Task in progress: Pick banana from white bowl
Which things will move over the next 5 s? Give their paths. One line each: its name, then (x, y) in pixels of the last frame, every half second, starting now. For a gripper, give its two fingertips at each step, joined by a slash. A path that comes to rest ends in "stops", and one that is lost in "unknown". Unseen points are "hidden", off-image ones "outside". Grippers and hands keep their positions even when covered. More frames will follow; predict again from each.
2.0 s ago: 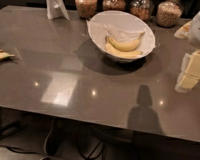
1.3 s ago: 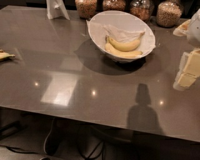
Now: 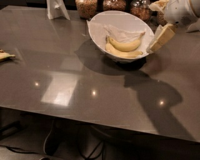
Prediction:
robot gripper: (150, 7)/(149, 52) (151, 1)/(149, 46) (147, 1)/(147, 45) (141, 8)/(142, 42) (135, 16)/(136, 39) (131, 25)/(132, 37) (130, 36)/(132, 38) (128, 39)/(130, 46) (127, 36)/(129, 52) stops

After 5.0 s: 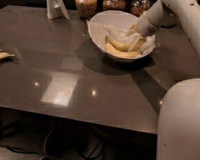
yellow banana: (126, 45) (126, 45) (126, 45) (126, 46) (125, 46) (126, 45) (127, 41) (130, 36) (135, 32) (139, 30) (142, 29)
robot gripper: (126, 35)/(128, 52) (125, 36)/(128, 52) (125, 39)/(129, 52) (125, 41)/(128, 52) (124, 44)/(128, 52) (125, 42)/(129, 51) (128, 38)/(132, 47) (133, 33)/(137, 42) (138, 29)/(142, 38) (142, 26)/(146, 37) (146, 25)/(149, 36)

